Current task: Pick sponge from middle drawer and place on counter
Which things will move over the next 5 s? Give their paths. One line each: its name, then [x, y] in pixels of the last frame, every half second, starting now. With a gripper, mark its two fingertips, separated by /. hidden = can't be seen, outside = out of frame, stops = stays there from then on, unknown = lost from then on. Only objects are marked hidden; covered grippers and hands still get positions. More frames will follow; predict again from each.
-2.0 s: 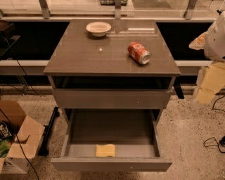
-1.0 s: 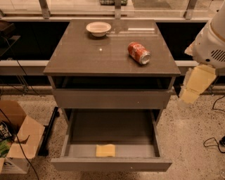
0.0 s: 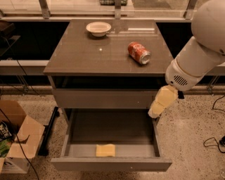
robot gripper with yellow fingers: [152, 115]/[172, 72] [148, 120]/[169, 80] [142, 120]/[165, 84] [132, 120]/[158, 92] [126, 123]/[154, 100] [122, 127]/[150, 108] [121, 129]/[149, 112] [114, 134]/[144, 128] [109, 139]/[140, 137] [107, 143]/[138, 147] [103, 145]/[133, 155]

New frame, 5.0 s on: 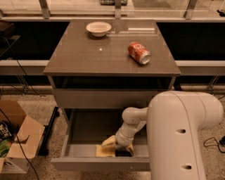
yellow sponge: [105, 151] [106, 151] [109, 152] [111, 142] [113, 132] [124, 127] [138, 119] [140, 107] [141, 95] [137, 83] [123, 71]
robot gripper with yellow fingers: [103, 145]/[133, 155] [104, 151]/[129, 155] [107, 152]/[121, 155] [111, 142]/[121, 146] [115, 133]/[122, 137] [127, 128]/[131, 131] [142, 120]/[144, 121] [144, 108]/[146, 108] [146, 95]/[148, 95] [143, 83]/[145, 82] [129, 72]/[131, 71]

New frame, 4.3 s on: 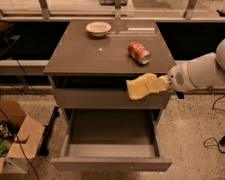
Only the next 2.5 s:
yellow sponge: [142, 86] [128, 75] [113, 63] [104, 55] [104, 52] [105, 49]
robot gripper with yellow fingers: [148, 87]/[149, 86] [134, 76]/[135, 75] [119, 64]/[121, 64] [109, 55]/[112, 56] [110, 52]/[112, 54] [110, 48]/[113, 52]

